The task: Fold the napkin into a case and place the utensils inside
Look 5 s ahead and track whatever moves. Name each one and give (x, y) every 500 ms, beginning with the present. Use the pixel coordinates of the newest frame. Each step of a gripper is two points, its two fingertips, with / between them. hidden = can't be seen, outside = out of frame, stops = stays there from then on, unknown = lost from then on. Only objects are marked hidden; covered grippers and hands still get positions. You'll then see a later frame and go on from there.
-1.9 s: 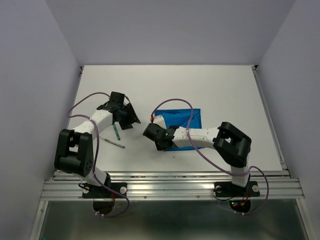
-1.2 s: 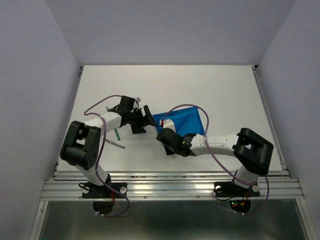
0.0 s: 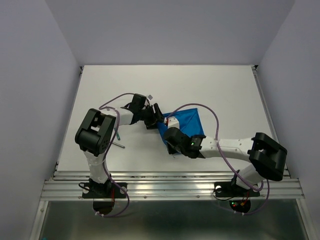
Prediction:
robot's left gripper: (160, 127)/(167, 123) (164, 125)/(164, 125) (163, 125)/(163, 125) (161, 126)/(161, 126) (160, 126)/(163, 124) (162, 125)/(162, 125) stops
robot's right gripper: (168, 145)/(168, 145) (169, 147)/(170, 146) (165, 144)/(175, 141) (163, 144)/(175, 141) (177, 127)/(189, 130) (177, 132)/(189, 134) (175, 135)/(188, 135) (158, 146)/(170, 142) (159, 148)/(167, 145) (158, 149)/(165, 145) (161, 148)/(166, 145)

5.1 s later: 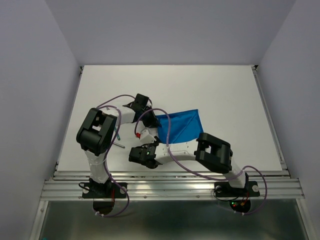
blue napkin: (181, 131) (178, 130) (136, 118) (130, 117) (149, 123) (159, 129) (165, 127) stops
robot's left gripper: (161, 126)/(161, 126) (160, 123)/(160, 123) (134, 108)/(134, 108) (119, 90)/(119, 90) (161, 104)/(161, 104) (178, 115)/(178, 115) (182, 114)/(185, 114) (181, 108)/(195, 107) (169, 98)/(180, 96) (147, 108)/(152, 106) (147, 111)/(152, 109)
robot's right gripper: (162, 147)/(166, 145) (162, 145)/(162, 145) (134, 135)/(134, 135) (119, 121)/(119, 121) (163, 127)/(163, 127) (178, 138)/(178, 138) (181, 146)/(188, 148) (187, 140)/(196, 142) (191, 130)/(191, 130) (185, 138)/(185, 138) (188, 140)/(188, 140)

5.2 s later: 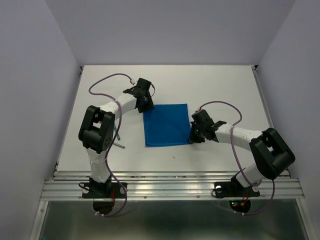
robot's left gripper: (146, 110)/(152, 109) (147, 112)/(148, 112) (147, 109)/(147, 109) (145, 114)/(145, 114) (140, 117)/(148, 115) (141, 116)/(145, 114) (144, 114)/(144, 114) (140, 114)/(146, 112) (140, 117)/(140, 117) stops
robot's right gripper: (189, 140)/(189, 140) (189, 140)/(189, 140) (189, 140)/(189, 140) (189, 139)/(190, 139) (190, 138)/(192, 138) (190, 138)/(192, 139) (190, 138)/(192, 139) (189, 136)/(191, 136) (184, 132)/(186, 132) (157, 139)/(161, 138) (149, 144)/(154, 143)

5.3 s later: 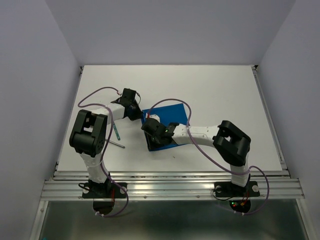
robot's left gripper: (142, 117)/(142, 117) (143, 116)/(143, 116) (144, 116)/(144, 116) (144, 115)/(144, 115) (145, 115)/(145, 115) (143, 116)/(143, 116) (140, 112)/(140, 112) (147, 116)/(147, 116) (146, 115)/(146, 115) (124, 109)/(127, 107) (105, 118)/(109, 115)
robot's right gripper: (149, 147)/(153, 146) (152, 147)/(152, 147) (152, 146)/(152, 146) (153, 146)/(153, 146) (153, 148)/(153, 148) (151, 143)/(157, 141) (183, 128)/(183, 128) (193, 138)/(193, 138) (194, 138)/(194, 138) (162, 112)/(173, 111) (142, 113)/(154, 110)

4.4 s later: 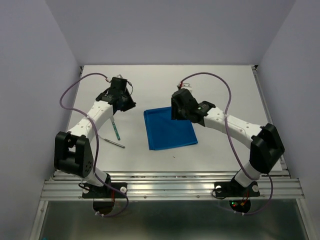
blue napkin: (170, 127) (170, 127) (168, 127) (171, 128) (175, 134) (175, 136) stops
robot's left gripper: (131, 107)/(134, 106) (105, 117)/(110, 113) (106, 123)/(111, 120) (107, 124)/(115, 119) (123, 129)/(133, 121) (139, 132)/(148, 124) (145, 130)/(149, 126) (148, 129)/(148, 129) (147, 131)/(147, 131) stops
robot's right gripper: (173, 114)/(180, 114) (142, 113)/(155, 110) (143, 115)/(153, 112) (146, 116)/(146, 116) (148, 130)/(148, 130) (147, 132)/(147, 132) (146, 132)/(146, 132) (143, 131)/(151, 128) (147, 135)/(159, 127) (148, 145)/(158, 134) (148, 142)/(156, 135)

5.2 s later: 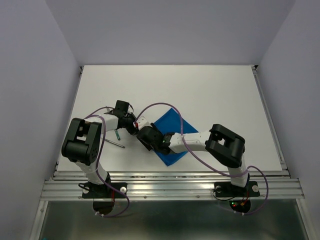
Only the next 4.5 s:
robot's left gripper: (146, 131)/(146, 131) (146, 131)/(146, 131) (146, 131)/(146, 131) (146, 131)/(146, 131) (146, 131)/(146, 131) (146, 131)/(146, 131) (141, 131)/(146, 127) (137, 127)/(142, 123) (139, 131)/(140, 131) (144, 134)/(144, 134)
robot's right gripper: (148, 140)/(155, 134) (152, 136)/(152, 136) (148, 138)/(154, 132) (145, 138)/(152, 131) (146, 137)/(150, 133) (147, 136)/(147, 136) (146, 140)/(146, 140) (146, 139)/(146, 139) (149, 139)/(149, 139) (149, 140)/(149, 140)

